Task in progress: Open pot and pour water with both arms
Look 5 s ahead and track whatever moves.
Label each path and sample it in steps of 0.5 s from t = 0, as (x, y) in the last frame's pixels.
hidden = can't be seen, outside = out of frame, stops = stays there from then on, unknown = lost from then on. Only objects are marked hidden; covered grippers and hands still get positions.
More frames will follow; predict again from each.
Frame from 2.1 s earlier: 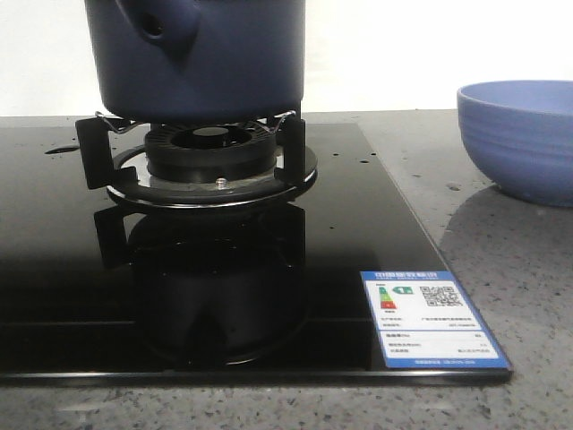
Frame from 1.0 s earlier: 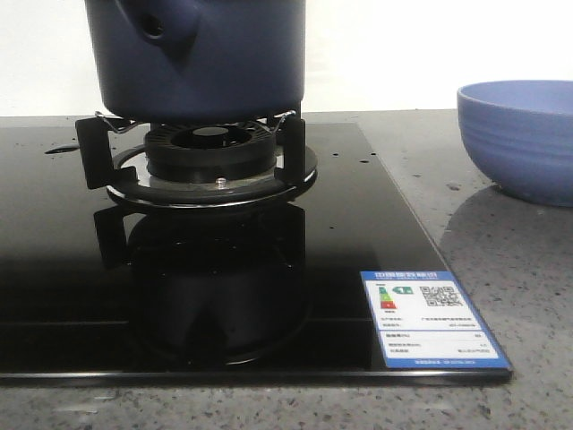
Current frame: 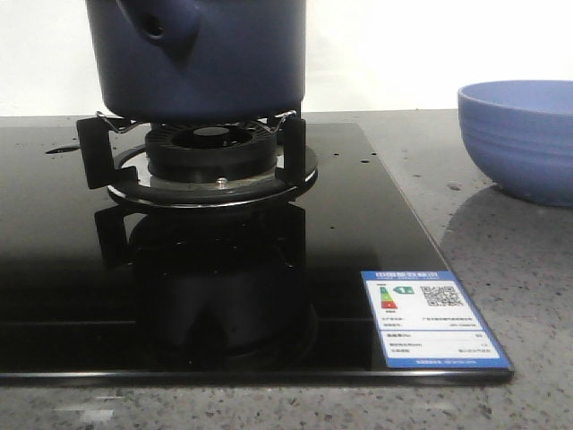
light blue bowl: (543, 142) (544, 142) (545, 141) (530, 92) (507, 20) hidden hidden hidden hidden hidden hidden

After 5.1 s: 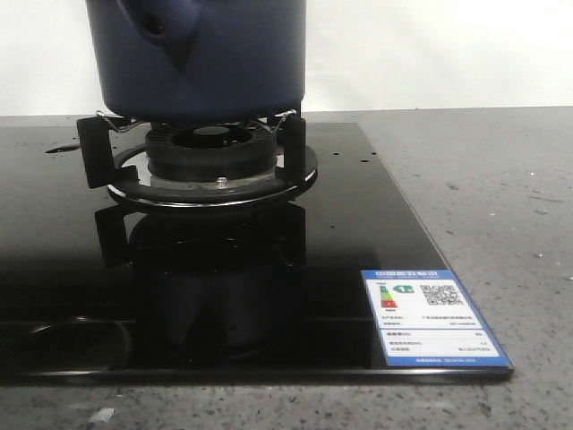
light blue bowl: hidden hidden hidden hidden (538, 95) (533, 129) (531, 143) stops

